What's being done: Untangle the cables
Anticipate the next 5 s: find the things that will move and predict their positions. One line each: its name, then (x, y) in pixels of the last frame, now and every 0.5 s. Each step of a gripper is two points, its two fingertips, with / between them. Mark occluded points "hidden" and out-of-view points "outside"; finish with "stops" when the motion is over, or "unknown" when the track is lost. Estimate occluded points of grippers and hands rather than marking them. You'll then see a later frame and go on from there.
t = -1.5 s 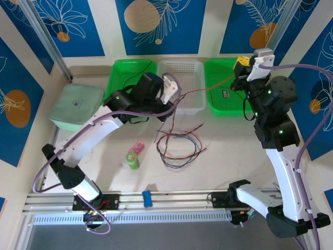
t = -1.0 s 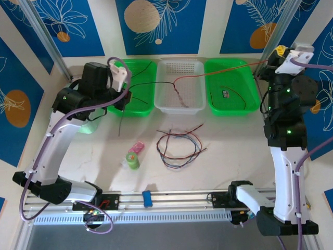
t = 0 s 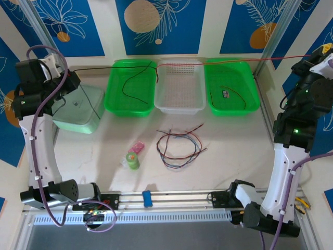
black wire: (109, 74) (109, 65) (109, 55) (116, 61) (125, 71) (133, 84) (134, 83) (139, 87) stops
red wire: (232, 62) (245, 73) (259, 85) (259, 87) (257, 86) (252, 82) (257, 77) (253, 73) (250, 71) (249, 82) (244, 91)
robot's left gripper: (77, 77)/(77, 77) (69, 69)/(69, 69) (91, 48)/(92, 48) (106, 51)/(106, 51) (120, 66)/(120, 66) (131, 87)/(133, 86) (123, 83)/(136, 82) (119, 67)/(133, 64) (121, 74)/(136, 72) (118, 83)/(133, 81) (116, 92)/(132, 91)
robot's right gripper: (332, 47)/(332, 47) outside (324, 37)/(324, 37) (308, 17)/(308, 17) (310, 10)/(310, 10) (294, 5)/(294, 5) outside outside outside (267, 4)/(267, 4) (247, 48)/(247, 48)

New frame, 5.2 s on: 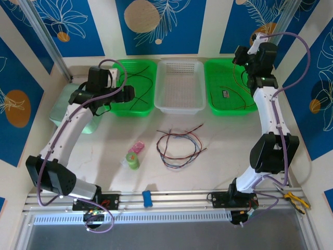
red wire: (241, 91) (236, 91) (228, 87) (225, 90) (223, 93) (227, 93) stops
robot's left gripper: (116, 94)/(132, 93) (118, 101)/(134, 100) (119, 108)/(135, 106) (120, 111)/(136, 110) (123, 114)/(139, 114) (130, 117)/(147, 118) (139, 125)/(156, 127) (142, 130)/(159, 132) (143, 130)/(160, 133) (144, 118)/(161, 122) (148, 126)/(164, 130)
robot's right gripper: (241, 48)/(241, 48) (235, 55)/(235, 55) (220, 58)/(220, 58) (225, 71)/(225, 71) (218, 82)/(225, 88) (224, 77)/(236, 84) (207, 114)/(217, 118) (208, 144)/(212, 147) (206, 148)/(209, 151) stops

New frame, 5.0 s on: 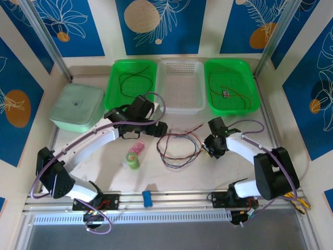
black wire: (180, 144) (180, 144) (179, 145) (179, 143) (177, 138) (176, 133) (175, 131) stops
red wire: (180, 144) (180, 144) (179, 144) (179, 142) (177, 138) (176, 133) (175, 131) stops
robot's left gripper: (148, 126)/(164, 130) (150, 127)/(166, 131) (151, 128)/(167, 132) (154, 128)/(169, 133) (174, 130)/(183, 134) (185, 118)/(190, 120) (185, 115)/(188, 116) (184, 114)/(188, 115) (182, 113)/(186, 114) (182, 114)/(185, 115) (183, 114)/(183, 114)
robot's right gripper: (206, 150)/(208, 152) (206, 146)/(208, 148) (205, 147)/(205, 147) (206, 142)/(206, 142) (201, 129)/(201, 129) (194, 112)/(194, 112) (190, 110)/(190, 110) (188, 110)/(188, 110) (188, 110)/(188, 110) (187, 110)/(187, 110) (186, 106)/(189, 110)

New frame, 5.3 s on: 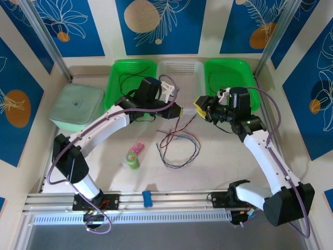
black wire: (176, 129) (181, 129) (181, 127) (181, 124) (182, 121) (181, 121) (180, 120) (179, 120) (184, 119) (189, 118) (191, 113)
red wire: (176, 129) (181, 129) (181, 127) (181, 124) (182, 121) (181, 121) (180, 120) (179, 120) (185, 118) (192, 116) (202, 110)
robot's left gripper: (181, 112)/(181, 112) (181, 104)/(182, 104) (183, 102)/(183, 102) (182, 98)/(182, 98) (182, 94)/(182, 94) (181, 93)/(182, 93) (182, 93)/(182, 93) (180, 92)/(181, 92) (180, 91)/(180, 91) (180, 92)/(180, 92) (172, 94)/(172, 94)
robot's right gripper: (194, 103)/(197, 109) (186, 112)/(188, 113) (184, 102)/(185, 102) (186, 99)/(186, 100) (183, 99)/(184, 100) (182, 98)/(182, 99) (182, 97)/(182, 98) (179, 95)/(178, 96) (180, 95)/(180, 95) (192, 94)/(192, 94) (218, 95)/(218, 95)

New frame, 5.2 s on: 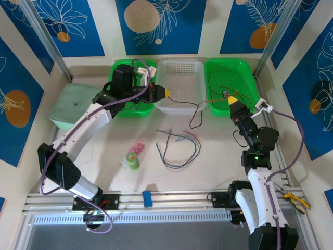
black wire: (191, 110) (191, 107) (176, 96) (161, 84) (143, 77) (133, 68) (123, 69) (119, 71) (117, 74) (116, 79) (117, 79)
red wire: (207, 106) (217, 103) (215, 91) (213, 80) (220, 75) (234, 68) (234, 69) (233, 74) (233, 79) (233, 78) (239, 66)
robot's left gripper: (168, 94)/(168, 94) (158, 90)/(158, 90) (139, 81)/(139, 81) (117, 75)/(117, 74) (83, 66)/(83, 66) (63, 64)/(63, 64) (48, 63)/(48, 62) (40, 64)/(40, 64) (39, 65)/(39, 65) stops
robot's right gripper: (231, 97)/(231, 97) (248, 88)/(248, 88) (269, 74)/(269, 74) (285, 73)/(285, 73) (293, 70)/(293, 70) (303, 69)/(303, 69) (308, 70)/(308, 70) (307, 75)/(307, 75) (308, 81)/(308, 81) (300, 69)/(300, 69) (329, 35)/(329, 35)

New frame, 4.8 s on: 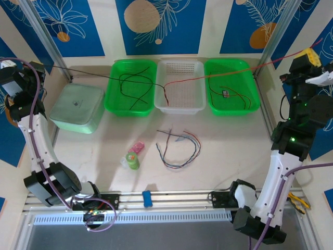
black wire: (116, 80) (119, 78) (125, 84) (130, 96) (128, 101) (126, 107) (124, 114) (121, 123) (119, 129) (113, 108) (111, 102)
red wire: (236, 72) (243, 57) (246, 48) (241, 44) (241, 41) (251, 45) (260, 48) (277, 53) (294, 57) (279, 50) (274, 45)
robot's left gripper: (38, 65)/(38, 64) (43, 71)/(43, 71) (50, 88)/(50, 88) (67, 116)/(67, 116) (71, 128)/(71, 127) (72, 133)/(72, 133) (69, 130)/(69, 130) (65, 133)/(65, 133) (63, 114)/(64, 114) (65, 69)/(65, 68) (65, 60)/(65, 60)
robot's right gripper: (310, 50)/(310, 50) outside outside outside outside outside outside outside outside outside outside

